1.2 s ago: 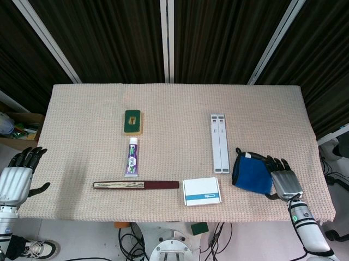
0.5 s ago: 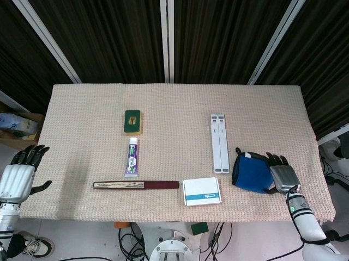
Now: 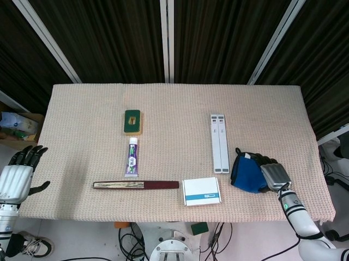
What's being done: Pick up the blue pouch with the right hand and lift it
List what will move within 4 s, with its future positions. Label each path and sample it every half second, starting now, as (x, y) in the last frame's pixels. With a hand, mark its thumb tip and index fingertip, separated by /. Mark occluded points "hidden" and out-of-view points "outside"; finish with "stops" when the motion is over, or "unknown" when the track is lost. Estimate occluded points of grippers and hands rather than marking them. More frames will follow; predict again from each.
blue fabric pouch: (251, 173) (251, 175) (253, 172) (227, 154) (189, 144) (175, 149) (174, 153) (176, 156) (178, 158)
left robot hand: (50, 182)/(47, 148) (49, 183)/(47, 150) (47, 183)/(45, 149) (46, 183)/(44, 149) (43, 183)/(39, 150) (39, 183)/(34, 149) (40, 182)/(35, 149) (41, 182)/(36, 149) (43, 183)/(38, 150)
right robot hand: (258, 190)/(250, 156) (259, 189)/(255, 168) (262, 181)/(259, 167) (235, 161)/(231, 149) (198, 148)/(192, 137) (183, 154)/(172, 131) (185, 155)/(171, 123) (200, 155)/(189, 119) (261, 170)/(261, 133)

